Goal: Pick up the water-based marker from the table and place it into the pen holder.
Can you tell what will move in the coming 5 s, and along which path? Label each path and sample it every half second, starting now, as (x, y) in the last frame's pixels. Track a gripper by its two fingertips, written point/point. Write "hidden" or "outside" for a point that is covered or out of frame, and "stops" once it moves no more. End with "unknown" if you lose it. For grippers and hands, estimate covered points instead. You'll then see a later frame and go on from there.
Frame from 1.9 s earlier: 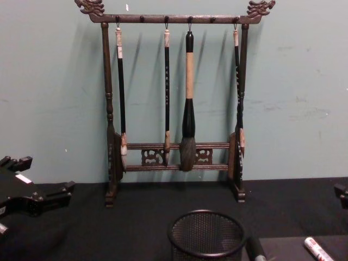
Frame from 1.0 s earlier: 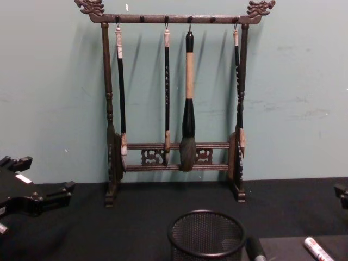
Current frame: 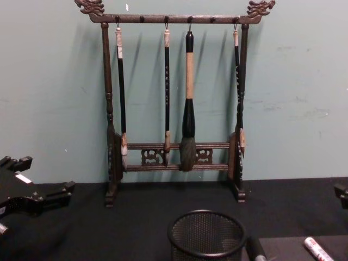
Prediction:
white marker with red label: (329, 260) (329, 260) (329, 260) (329, 260) (329, 260) (329, 260) (329, 260) (329, 260) (329, 258) (330, 255) (325, 239)
right gripper: (337, 190)/(347, 177) (333, 191)/(347, 178) (311, 212)/(347, 196) (302, 236)/(343, 220) (302, 249)/(344, 234) (305, 259)/(345, 246) (306, 260)/(345, 252) (307, 260)/(344, 252) (311, 257)/(338, 248) (314, 251)/(331, 244) (310, 231)/(319, 225)

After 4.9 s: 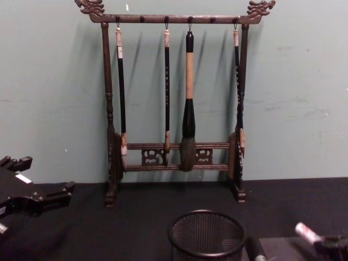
white marker with red label: (330, 252) (302, 185) (234, 160) (207, 181) (200, 199) (193, 217) (186, 234) stops
right gripper: (317, 247)/(325, 241) (282, 167)/(294, 162) (217, 140)/(229, 135) (189, 160)/(201, 154) (181, 164)/(201, 157) (173, 167)/(202, 159) (165, 171)/(202, 162) (215, 141)/(257, 135) (263, 171)/(306, 162) (266, 204)/(308, 192) (258, 232)/(298, 219)

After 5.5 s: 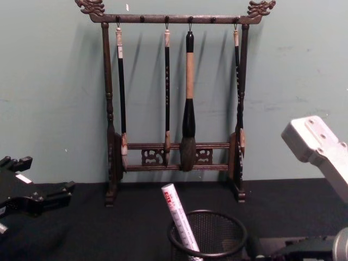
black and silver marker: (260, 260) (260, 260) (260, 260) (260, 260) (260, 260) (261, 260) (262, 255) (265, 229) (267, 204) (245, 175) (214, 172)
right gripper: (251, 260)/(289, 246) (247, 260)/(284, 248) (244, 260)/(280, 249) (244, 260)/(280, 248) (244, 260)/(281, 248) (248, 260)/(275, 250) (251, 254)/(269, 246) (251, 223)/(267, 215) (252, 191)/(265, 185) (231, 157)/(244, 151) (198, 153)/(213, 146)

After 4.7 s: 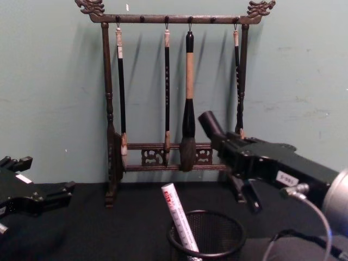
black and silver marker: (231, 163) (203, 178) (196, 186) (198, 199) (209, 235) stops
right gripper: (216, 142)/(231, 136) (186, 161)/(201, 153) (180, 167)/(194, 160) (176, 171)/(194, 164) (167, 170)/(201, 163) (177, 162)/(224, 155) (249, 149)/(295, 143) (279, 157)/(324, 150) (281, 179)/(326, 170) (283, 201)/(327, 190) (283, 200)/(327, 189)

